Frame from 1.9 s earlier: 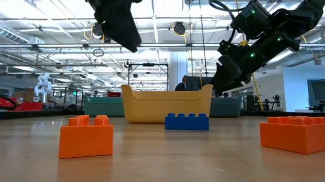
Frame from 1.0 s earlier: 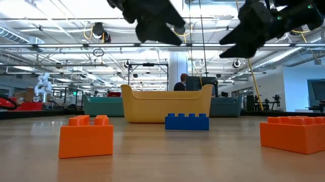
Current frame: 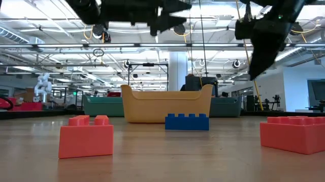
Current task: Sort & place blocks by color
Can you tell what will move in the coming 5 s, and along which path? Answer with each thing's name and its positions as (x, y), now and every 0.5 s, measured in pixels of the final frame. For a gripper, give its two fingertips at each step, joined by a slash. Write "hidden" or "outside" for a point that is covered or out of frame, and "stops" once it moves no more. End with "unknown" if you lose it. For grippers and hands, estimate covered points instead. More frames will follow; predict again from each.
green block: hidden hidden hidden hidden hidden hidden (323, 110) (246, 82) (191, 63) (176, 73) hidden
robot's left gripper: (186, 19)/(191, 7) (180, 37)/(184, 25) (172, 36)/(175, 24) (170, 15)/outside (170, 11)/outside (170, 13)/outside (170, 14)/outside (170, 18)/(171, 3) (159, 20)/(160, 8) (157, 28)/(158, 18) (155, 36)/(155, 27)
robot's right gripper: (256, 73)/(258, 79) outside outside outside outside outside outside (242, 82)/(247, 85) (186, 63)/(190, 67) (172, 70)/(176, 74) (169, 69)/(178, 76)

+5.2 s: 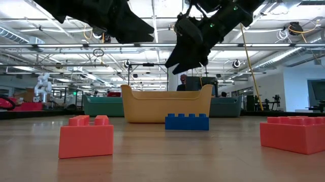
blue block: (187, 122) (187, 122) (187, 122) (187, 122) (185, 122) (163, 63) (152, 33) (148, 31) (149, 28) (134, 44) hidden
robot's left gripper: (154, 39)/(154, 31) (136, 64)/(132, 53) (112, 72)/(105, 63) (107, 64)/(101, 56) (113, 61)/(108, 56) (138, 24)/(133, 15) (145, 30)/(141, 23) (147, 37)/(145, 34) (148, 35)/(147, 32) (125, 46)/(128, 47) (110, 66)/(118, 67)
robot's right gripper: (167, 65)/(174, 71) (182, 65)/(182, 71) (199, 68)/(196, 73) (198, 114)/(196, 110) (195, 122)/(194, 119) (172, 50)/(173, 50) (157, 37)/(159, 39) (155, 39)/(157, 40) (156, 42)/(160, 44) (167, 54)/(178, 48) (170, 56)/(180, 50)

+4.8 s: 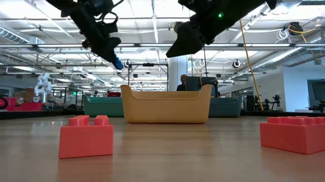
robot's left gripper: (111, 62)/(116, 63) (109, 71)/(120, 71) (113, 58)/(116, 51) (77, 34)/(79, 21) outside outside outside outside outside (14, 84)/(22, 79) (126, 49)/(129, 44)
robot's right gripper: (169, 55)/(180, 49) (173, 63)/(183, 56) (172, 63)/(183, 57) (148, 26)/(155, 39) outside/(147, 19) outside/(146, 11) outside/(147, 16) outside/(147, 16) outside/(146, 14) outside/(147, 16) (147, 25)/(158, 36)

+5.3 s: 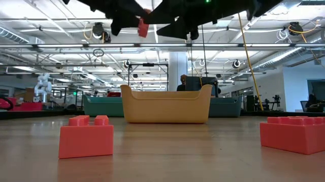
red block: (144, 23) (148, 17) (152, 11) (155, 8) (159, 22) (175, 56) (195, 79) hidden hidden hidden hidden
robot's left gripper: (148, 26)/(149, 18) (151, 12)/(151, 4) (156, 10)/(156, 1) (159, 5)/outside (153, 20)/(153, 8) (144, 8)/outside (143, 19)/(143, 12) (141, 22)/(141, 15) (137, 29)/(136, 23) (139, 28)/(138, 23) (142, 23)/(141, 17)
robot's right gripper: (146, 24)/(158, 35) (144, 15)/(156, 30) (144, 12)/(156, 28) (146, 20)/(154, 29) (153, 37)/(158, 40) (174, 68)/(179, 68) (198, 88)/(203, 88) (195, 88)/(207, 89) (188, 77)/(198, 81) (206, 48)/(203, 63) (267, 56)/(233, 75)

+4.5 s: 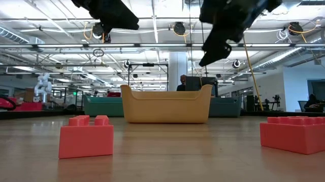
red block: (297, 134) (297, 134) (295, 134) (291, 133) (246, 100) (214, 58) (209, 65) (211, 83) hidden hidden hidden
robot's left gripper: (139, 28)/(138, 23) (142, 23)/(141, 17) (146, 16)/(146, 10) (144, 20)/(144, 14) (144, 20)/(144, 15) (144, 19)/(145, 13) outside (149, 2)/outside (149, 6)/outside (148, 8)/(147, 1) (151, 12)/outside
robot's right gripper: (206, 48)/(203, 63) (267, 56)/(233, 75) outside/(264, 101) (313, 121)/(269, 116) (250, 85)/(239, 84) (211, 44)/(212, 44) (208, 70)/(211, 70) (214, 89)/(218, 88) (210, 87)/(221, 87) (251, 76)/(252, 81) outside

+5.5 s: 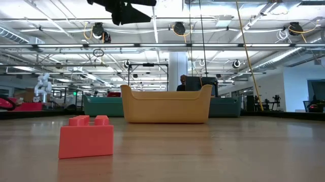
blue block: hidden hidden hidden hidden hidden (185, 10) (169, 41) (161, 20) (161, 18) (161, 16) (161, 14)
robot's left gripper: (151, 19)/(156, 4) (152, 19)/(159, 5) (152, 21)/(159, 3) (151, 20)/outside (145, 31)/(149, 12) (150, 21)/(154, 2) (156, 9)/outside (154, 10)/outside (157, 7)/outside (160, 13)/outside (166, 4)/outside
robot's right gripper: outside outside outside outside outside (188, 10)/(187, 17) (165, 43)/(166, 47) (158, 23)/(159, 29) (158, 20)/(158, 26) (156, 10)/(155, 16) (158, 15)/(157, 21)

